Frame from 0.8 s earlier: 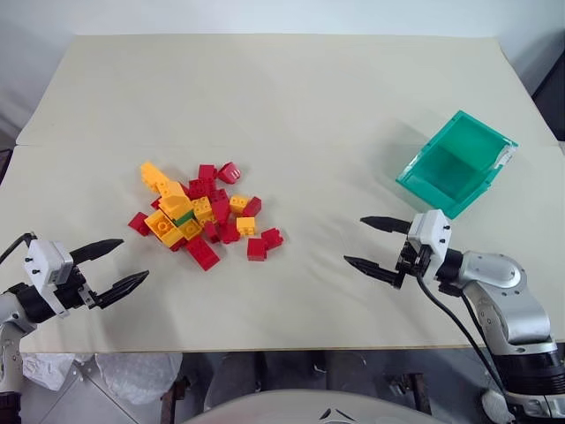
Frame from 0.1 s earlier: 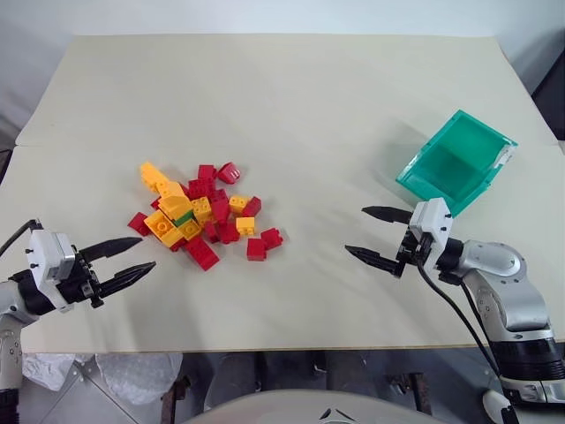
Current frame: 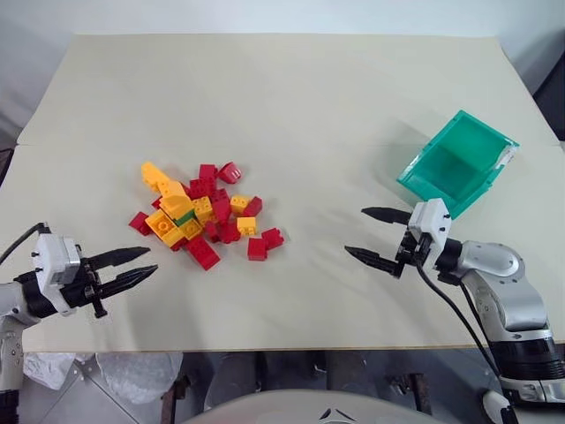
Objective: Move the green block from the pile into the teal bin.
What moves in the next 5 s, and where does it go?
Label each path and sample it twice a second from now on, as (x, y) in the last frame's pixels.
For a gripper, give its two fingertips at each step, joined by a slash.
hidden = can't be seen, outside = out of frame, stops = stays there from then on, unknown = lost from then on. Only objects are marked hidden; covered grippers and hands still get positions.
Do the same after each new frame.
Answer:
green block: (180, 212) (180, 212) (180, 212) (180, 212) (180, 212) (180, 212) (177, 211) (177, 208) (244, 173) (285, 199) (327, 225)
long yellow brick: (163, 228) (155, 220) (136, 207) (116, 194) (106, 185) (109, 184) (109, 184) (109, 184) hidden hidden (114, 180)
yellow square block: (171, 192) (171, 192) (177, 179) (182, 167) (187, 160) (190, 159) (190, 159) (190, 159) (195, 155) stops
rounded yellow block: (176, 206) (176, 206) (205, 193) (234, 181) (252, 174) (252, 175) (252, 175) (252, 175) (258, 172) stops
small red block: (162, 203) (163, 204) (162, 204) (161, 205) (161, 204) (162, 202) (161, 200) (162, 200) (232, 163) (282, 183) (332, 204)
red square block: (140, 223) (140, 223) (136, 220) (132, 217) (128, 214) (127, 212) hidden hidden (133, 210) hidden hidden
left gripper: (151, 249)/(159, 266) (191, 225)/(191, 228) (182, 211)/(182, 214) (172, 197)/(172, 200) (138, 196)/(148, 209) (99, 204)/(129, 236) (149, 194)/(170, 222) (171, 195)/(185, 213) (238, 160)/(248, 182) (255, 159)/(261, 190) (271, 158)/(275, 199)
right gripper: (361, 210)/(344, 247) (357, 214)/(340, 250) (355, 212)/(338, 248) (354, 210)/(337, 245) (349, 207)/(332, 242) (338, 203)/(325, 239) (344, 210)/(328, 246) (350, 212)/(331, 247) (364, 206)/(344, 240) (401, 211)/(377, 246) (439, 217)/(409, 251)

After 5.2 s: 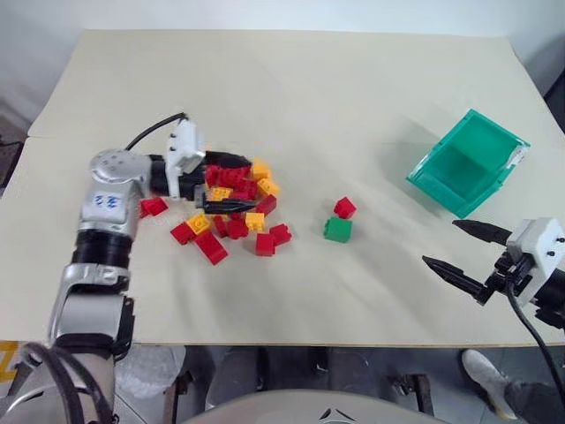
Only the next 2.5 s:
green block: (335, 230) (335, 230) (333, 229) (334, 228) (407, 183) hidden
small red block: (343, 208) (343, 208) (328, 209) (320, 213) stops
left gripper: (252, 163)/(258, 204) (205, 200)/(209, 245) (186, 208)/(195, 254) (198, 199)/(207, 246) (245, 184)/(249, 232) (296, 152)/(309, 195)
right gripper: (452, 222)/(422, 256) (378, 220)/(359, 254) (336, 215)/(322, 249) (328, 216)/(320, 235) (406, 169)/(388, 188) (465, 124)/(430, 154)

